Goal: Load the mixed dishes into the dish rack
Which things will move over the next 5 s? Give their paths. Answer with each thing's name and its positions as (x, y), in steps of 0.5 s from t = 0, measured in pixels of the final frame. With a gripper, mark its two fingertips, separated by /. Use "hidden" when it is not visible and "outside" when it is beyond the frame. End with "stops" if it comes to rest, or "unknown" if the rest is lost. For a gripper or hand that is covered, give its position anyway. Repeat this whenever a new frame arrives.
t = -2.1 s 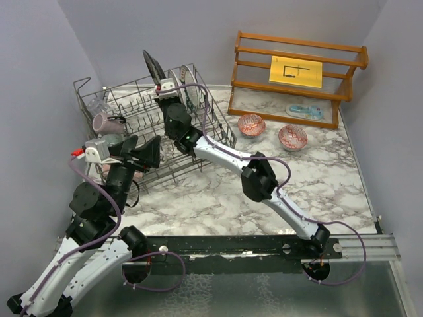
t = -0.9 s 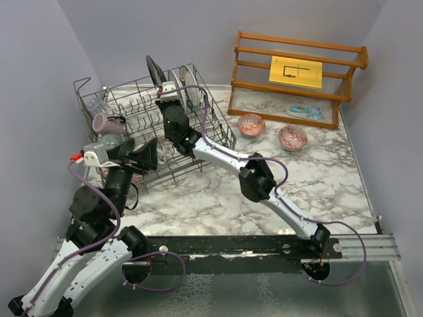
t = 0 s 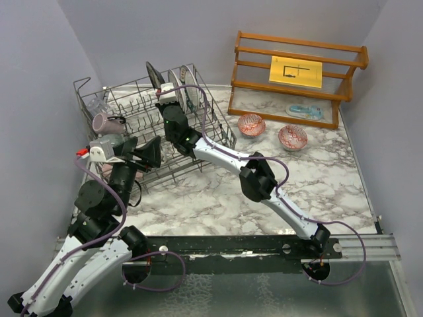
dark-rimmed plate: (157, 83) (158, 82) (159, 82) (163, 78) (169, 73) (200, 89) (204, 95) (199, 97) (197, 103) (197, 103) (187, 94)
robot's left gripper: (138, 136)/(160, 136) (140, 136)/(161, 135) (135, 111)/(157, 104) (151, 73)/(175, 65) (142, 69)/(159, 55) (179, 71)/(191, 51) (186, 79)/(191, 57) (192, 103)/(195, 83) (192, 96)/(192, 95) (189, 98)/(189, 97) (177, 93)/(178, 92)
robot's right gripper: (167, 96)/(170, 96) (168, 96)/(171, 95) (168, 95)/(171, 95) (165, 90)/(168, 89) (175, 70)/(178, 69) (212, 92)/(214, 90) (217, 95)/(219, 92) (212, 96)/(214, 93) (210, 98)/(211, 95) (204, 108)/(214, 79) (220, 116)/(229, 82)

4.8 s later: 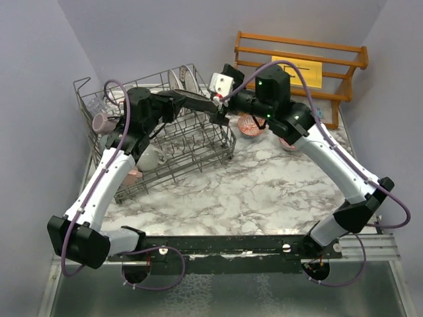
dark-rimmed plate: (196, 102) (175, 87) (160, 93) (157, 92) (159, 93) (158, 96) (156, 98) stops
robot's left gripper: (183, 97)/(183, 96) (166, 75)/(167, 75) (157, 86)/(158, 85) (159, 88)/(160, 87) (161, 88)/(162, 88) (159, 92)/(160, 92) (159, 96)/(160, 95) (156, 89)/(162, 86) (151, 82)/(160, 79) (147, 92)/(164, 86) (200, 113)/(213, 117)
robot's right gripper: (205, 111)/(213, 79) (252, 130)/(264, 105) (264, 143)/(276, 125) (265, 146)/(276, 129) (265, 147)/(276, 129) (265, 147)/(276, 130) (265, 148)/(275, 131) (265, 148)/(275, 131) (264, 150)/(273, 132) (265, 153)/(272, 136) (265, 164)/(268, 144)

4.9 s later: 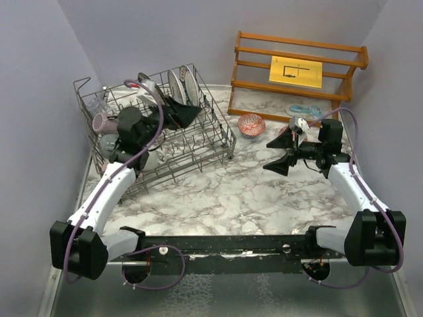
red patterned bowl with white exterior: (292, 138) (292, 138) (292, 138) (292, 138) (292, 138) (292, 138) (292, 138) (292, 138) (292, 137) (298, 128) (308, 107)
robot's left gripper: (187, 107)/(200, 107) (213, 129)/(225, 136) (214, 137)/(226, 144) (213, 137)/(225, 145) (212, 136)/(224, 144) (211, 135)/(223, 143) (210, 135)/(222, 143) (210, 135)/(222, 143) (212, 136)/(223, 143) (225, 135)/(235, 140) (261, 108)/(266, 100)
robot's right gripper: (264, 165)/(267, 145) (271, 158)/(276, 140) (276, 145)/(287, 129) (279, 145)/(291, 131) (281, 143)/(294, 130) (285, 139)/(300, 129) (293, 138)/(312, 136) (298, 139)/(309, 141) (302, 139)/(304, 140) (307, 135)/(308, 135) (325, 96)/(327, 95)

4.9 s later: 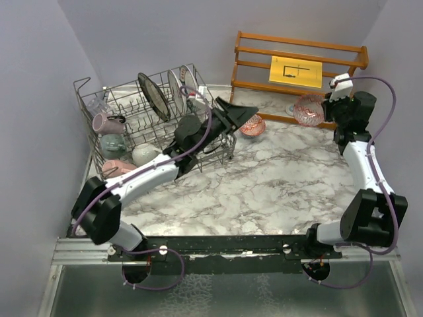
red patterned bowl with white exterior: (309, 110) (304, 93) (297, 100) (298, 108) (298, 114) (291, 108) (277, 107) (251, 103) (220, 98) (211, 109) (208, 116)
robot's left gripper: (252, 113)/(257, 108) (287, 112)/(291, 96) (287, 105)/(288, 87) (292, 100)/(292, 94) (297, 104)/(297, 101) (287, 92)/(286, 91) (280, 100)/(280, 100) (256, 93)/(257, 93) (224, 92)/(224, 91) (211, 108)/(211, 108) (213, 117)/(213, 116)
robot's right gripper: (323, 103)/(325, 103) (319, 80)/(321, 79) (310, 88)/(313, 87) (308, 102)/(310, 101) (308, 115)/(311, 114) (294, 125)/(307, 120) (288, 130)/(308, 114) (274, 145)/(290, 125) (267, 140)/(278, 123) (265, 162)/(273, 146) (266, 163)/(274, 145)

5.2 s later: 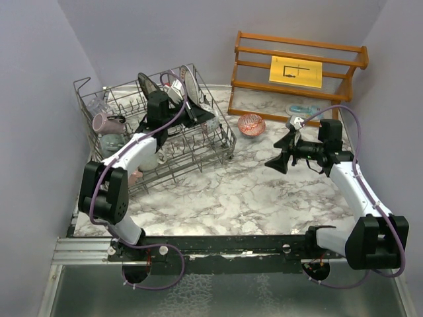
red patterned bowl with white exterior: (208, 118) (207, 120) (205, 120) (204, 120) (204, 122) (204, 126) (204, 130) stops
robot's left gripper: (213, 115)/(213, 115) (212, 116)/(212, 116) (210, 116)/(210, 115) (208, 116)/(209, 115) (207, 117)/(208, 116) (206, 122)/(208, 121) (205, 125)/(208, 122) (199, 121)/(203, 118) (188, 120)/(195, 118) (174, 127)/(189, 125) (174, 126)/(187, 124)
robot's right gripper: (266, 163)/(274, 145) (266, 163)/(274, 145) (266, 163)/(274, 145) (266, 163)/(274, 145) (266, 163)/(273, 145) (266, 163)/(273, 145) (266, 163)/(273, 145) (266, 163)/(273, 145) (265, 160)/(273, 143) (262, 129)/(273, 123) (257, 121)/(270, 123)

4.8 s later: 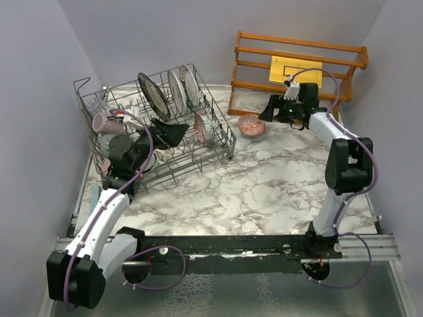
red patterned bowl with blue zigzag exterior: (251, 125) (251, 125) (251, 125) (260, 128) (274, 114) (286, 98) (291, 102) (296, 107) (295, 116) (297, 115) (290, 110)
robot's left gripper: (173, 125)/(187, 124) (174, 126)/(187, 124) (175, 125)/(187, 122) (182, 124)/(191, 119) (224, 120)/(230, 114) (250, 108)/(250, 92) (262, 115)/(260, 96) (277, 122)/(275, 104) (287, 117)/(284, 101) (297, 109)/(295, 104) (292, 104)/(291, 102)
robot's right gripper: (259, 118)/(274, 118) (258, 124)/(264, 125) (260, 127)/(262, 127) (266, 127)/(268, 127) (284, 109)/(286, 109) (296, 78)/(298, 76) (306, 89)/(308, 87) (312, 100)/(314, 99) (309, 113)/(311, 112) (305, 119)/(307, 119) (298, 124)/(308, 123)

